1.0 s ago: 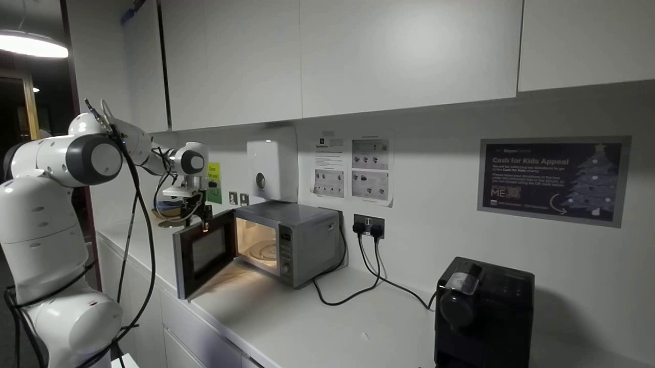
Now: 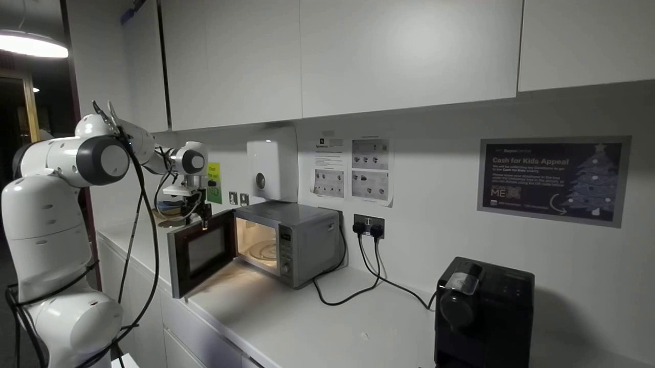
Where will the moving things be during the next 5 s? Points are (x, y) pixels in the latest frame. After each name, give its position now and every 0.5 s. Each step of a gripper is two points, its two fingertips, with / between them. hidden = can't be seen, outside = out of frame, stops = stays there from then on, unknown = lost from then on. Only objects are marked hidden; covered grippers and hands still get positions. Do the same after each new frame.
gripper: (204, 229)/(188, 227) (204, 229)/(188, 226) (204, 228)/(189, 226) (203, 227)/(188, 224) (204, 226)/(189, 224) (203, 226)/(188, 224) (203, 226)/(188, 224) (204, 222)/(190, 220) (207, 217)/(193, 216) (211, 211)/(198, 209) (218, 200)/(206, 199)

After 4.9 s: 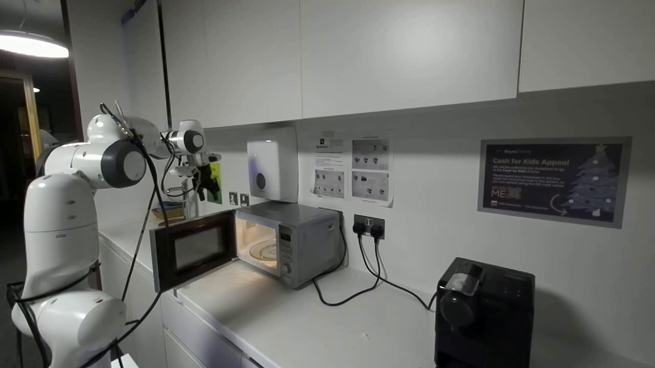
gripper: (216, 202)/(204, 201) (233, 195)/(222, 194) (227, 187)/(216, 186) (222, 185)/(212, 184) (226, 184)/(217, 183) (230, 185)/(223, 183) (233, 189)/(226, 185) (236, 191)/(228, 187) stops

